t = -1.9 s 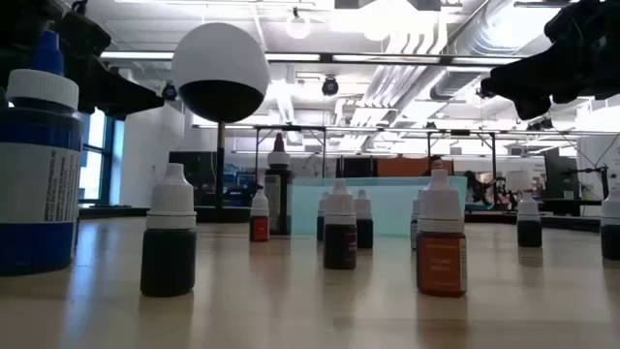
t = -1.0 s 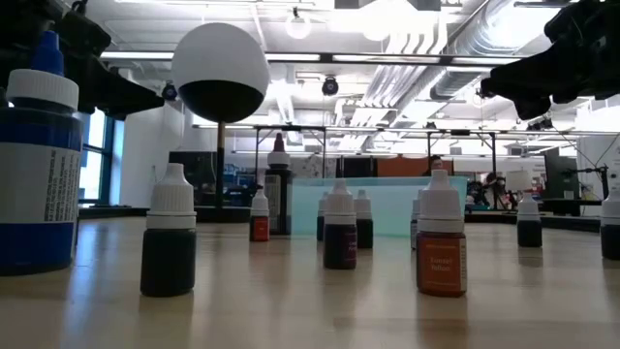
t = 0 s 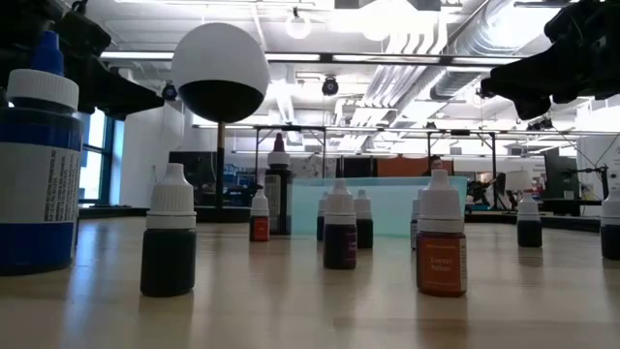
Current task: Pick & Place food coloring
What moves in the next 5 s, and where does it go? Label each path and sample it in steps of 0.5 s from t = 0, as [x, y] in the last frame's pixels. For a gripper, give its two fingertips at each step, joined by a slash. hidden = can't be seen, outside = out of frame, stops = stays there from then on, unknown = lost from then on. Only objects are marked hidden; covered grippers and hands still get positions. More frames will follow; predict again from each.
robot's left gripper: [162, 107]/[155, 103] [162, 107]/[155, 103] [162, 107]/[155, 103] [162, 107]/[155, 103] [162, 107]/[155, 103] [162, 107]/[155, 103] [162, 107]/[155, 103] [163, 103]/[156, 98] [162, 100]/[155, 89] [164, 91]/[159, 74] [168, 23]/[159, 5]
robot's right gripper: [491, 75]/[483, 84] [491, 76]/[483, 84] [491, 75]/[483, 84] [491, 75]/[483, 84] [491, 75]/[483, 84] [491, 75]/[483, 84] [491, 75]/[483, 84] [491, 75]/[483, 83] [491, 40]/[482, 51] [488, 19]/[475, 30] [438, 43]/[432, 51]

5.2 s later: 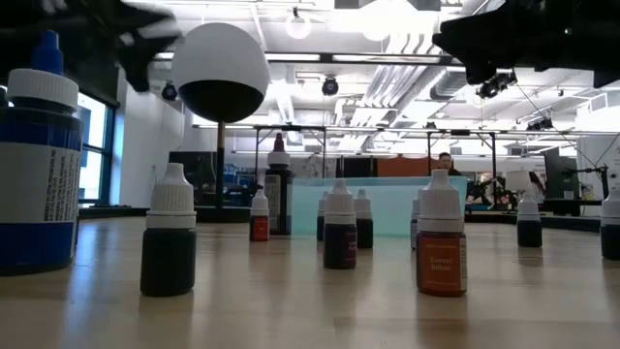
large brown-tipped dye bottle: [279, 189] [279, 189] [280, 189] [280, 189] [280, 189] [287, 188] [301, 186] [316, 183] [320, 185] [318, 190] [316, 193]
robot's left gripper: [188, 41]/[182, 25] [290, 89]/[287, 77] [308, 130]/[306, 121] [310, 111]/[309, 101] [297, 156]/[299, 150] [302, 148]/[302, 147] [337, 96]/[338, 95] [333, 138]/[335, 138] [325, 164]/[327, 164] [319, 167]/[327, 166] [326, 121]/[333, 118]
robot's right gripper: [438, 27]/[431, 36] [438, 25]/[431, 36] [437, 38]/[430, 48] [437, 40]/[430, 50] [438, 46]/[430, 55] [438, 46]/[430, 56] [438, 47]/[430, 57] [438, 53]/[431, 62] [438, 57]/[431, 66] [504, 21]/[478, 38] outside/[563, 4]

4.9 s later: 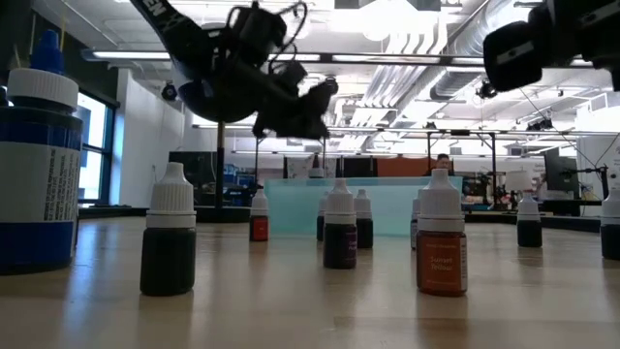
large red dye bottle: hidden hidden hidden [559, 70] [422, 97] [324, 172] [296, 191] [304, 193] stops
robot's left gripper: [322, 135]/[330, 132] [333, 86]/[340, 82] [343, 69]/[350, 62] [339, 54]/[345, 48] outside outside [299, 12]/[303, 6] [295, 16]/[299, 10] outside [105, 56]/[88, 35] [32, 60]/outside
robot's right gripper: outside outside outside outside/[520, 12] [361, 18]/[362, 20] [308, 140]/[310, 141] [281, 156]/[284, 156] [278, 132]/[283, 132] [334, 67]/[334, 71] [348, 72]/[346, 77] [345, 68]/[343, 72]

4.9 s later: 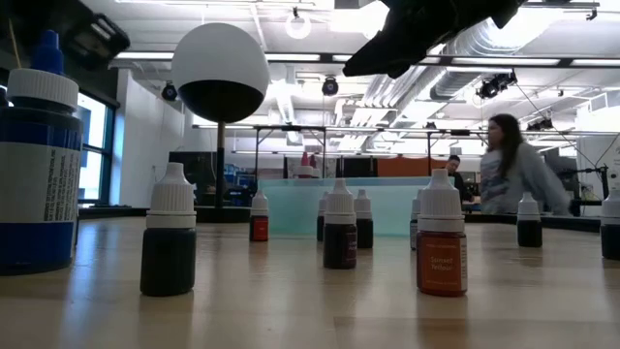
large black dye bottle: hidden hidden hidden hidden hidden hidden hidden hidden hidden [105, 118] [240, 105]
robot's left gripper: [32, 56]/outside [32, 77]/outside [8, 85]/outside [21, 89]/outside [2, 123]/outside [4, 122]/outside [25, 119]/outside [35, 116]/[10, 106] [28, 117]/[13, 112] [107, 64]/[105, 62] [236, 74]/[236, 73]

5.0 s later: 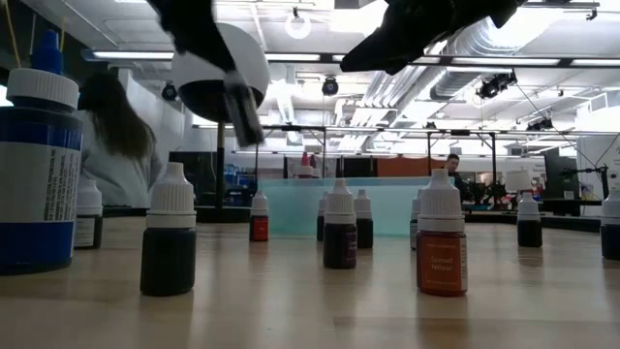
large brown-tipped dye bottle: [312, 193] [319, 193] [326, 193] stops
large red dye bottle: [304, 193] [312, 193] [320, 193] stops
large black dye bottle: [240, 105] [266, 131] [292, 158] [295, 185] [293, 190] [304, 192] stops
translucent teal bin: [357, 207] [370, 207] [382, 207] [371, 207] [363, 207] stops
robot's left gripper: [236, 74]/[236, 73] [277, 120]/[278, 120] [287, 114]/[288, 113] [290, 151]/[291, 151] [290, 152]/[290, 152] [296, 149]/[300, 150] [291, 104]/[292, 97] [150, 39]/[120, 5] [79, 25]/outside [61, 89]/[14, 64] [55, 84]/[21, 67]
robot's right gripper: [343, 64]/[341, 68] [346, 69]/[344, 73] [347, 71]/[345, 75] [350, 75]/[347, 79] [351, 76]/[348, 80] [351, 77]/[348, 81] [356, 84]/[353, 88] [357, 80]/[354, 85] stops

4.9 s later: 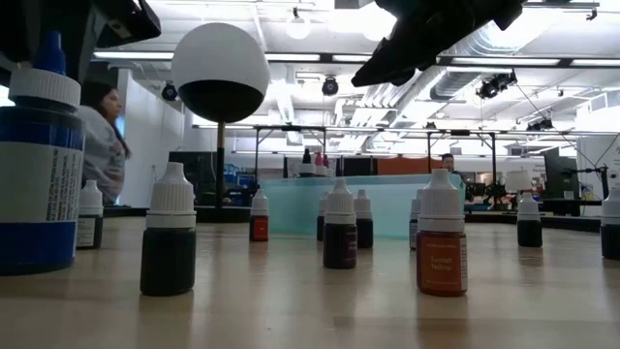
large blue dye bottle: [40, 167] [46, 167] [242, 107] [283, 142] [276, 178] [283, 185] [290, 191] stops
robot's left gripper: [58, 86]/[16, 64] [70, 81]/[69, 80] [247, 66]/[246, 65] [280, 115]/[280, 114] [274, 146]/[274, 145] [282, 159]/[281, 158] [299, 130]/[299, 127] [321, 91]/[323, 88] stops
robot's right gripper: [356, 79]/[353, 84] [356, 78]/[353, 83] [351, 71]/[348, 76] [373, 99]/[368, 103] [373, 99]/[368, 103] [375, 97]/[369, 102] [445, 79]/[428, 90] [529, 161]/[517, 165] [538, 201]/[526, 207] [537, 227]/[524, 232] [537, 244]/[526, 247]

